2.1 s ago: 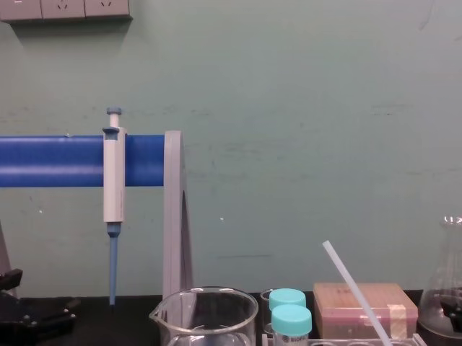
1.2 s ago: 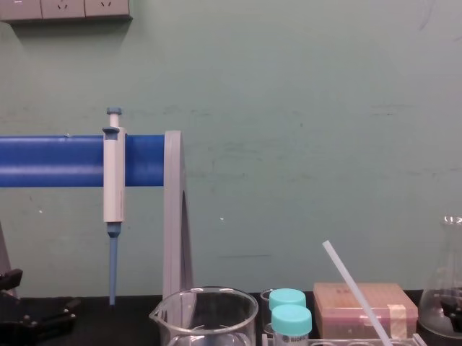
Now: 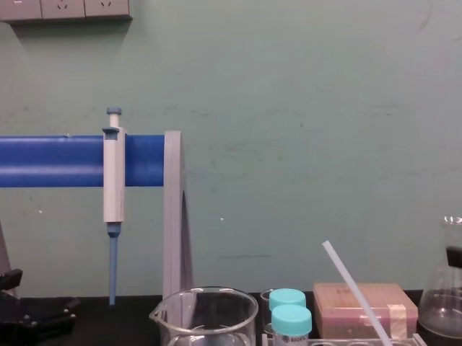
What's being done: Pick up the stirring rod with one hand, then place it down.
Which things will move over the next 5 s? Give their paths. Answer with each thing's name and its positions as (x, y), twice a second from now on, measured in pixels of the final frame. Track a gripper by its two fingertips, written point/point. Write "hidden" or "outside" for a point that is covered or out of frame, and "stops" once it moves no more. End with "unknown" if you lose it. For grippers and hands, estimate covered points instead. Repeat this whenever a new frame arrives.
white stirring rod: (358, 294) (358, 294) (358, 294) (358, 294) (358, 294) (358, 294) (358, 294) (362, 289) (371, 277) (392, 252) (397, 217)
right black gripper: (449, 257)/(461, 251) (396, 280)/(418, 259) (351, 299)/(382, 266) (342, 303)/(373, 272) (333, 306)/(365, 278) (328, 308)/(357, 284) (339, 301)/(351, 291) (346, 289)/(352, 283) (351, 267)/(357, 262) (370, 221)/(377, 215) (376, 179)/(383, 173)

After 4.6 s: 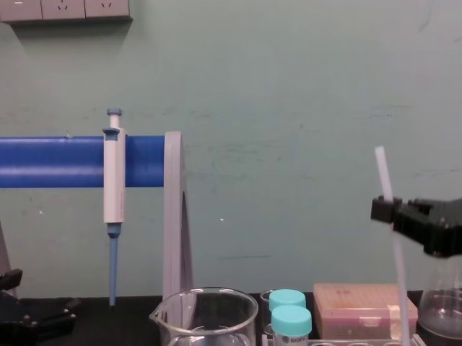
white stirring rod: (397, 247) (397, 210) (397, 173) (399, 158) (401, 160) (400, 161) (399, 161) (398, 161) (402, 169) (410, 181) (416, 197)
right black gripper: (375, 210)/(381, 205) (376, 171)/(383, 166) (378, 132)/(385, 127) (381, 117)/(388, 112) (383, 118)/(390, 113) (382, 119)/(389, 114) (381, 118)/(388, 113) (379, 118)/(386, 113) (382, 125)/(390, 120) (389, 136)/(397, 130) (395, 152)/(403, 146)

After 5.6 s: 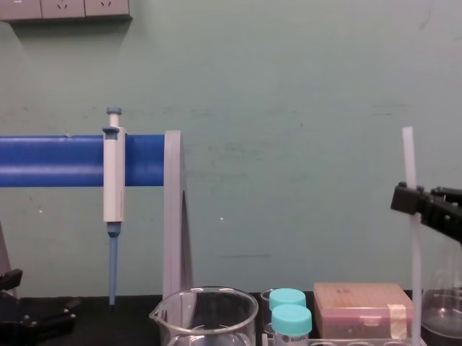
white stirring rod: (415, 236) (405, 251) (397, 268) (393, 279) (391, 282) (387, 282) (398, 282) (401, 285) (400, 289) stops
right black gripper: (395, 198)/(402, 192) (385, 222)/(392, 217) (379, 254)/(386, 248) (377, 275)/(384, 269) (375, 280)/(382, 273) (365, 284)/(385, 265) (361, 289)/(390, 261) (391, 285)/(412, 262) (429, 278)/(439, 264) (459, 277)/(461, 270) (454, 296)/(461, 291)

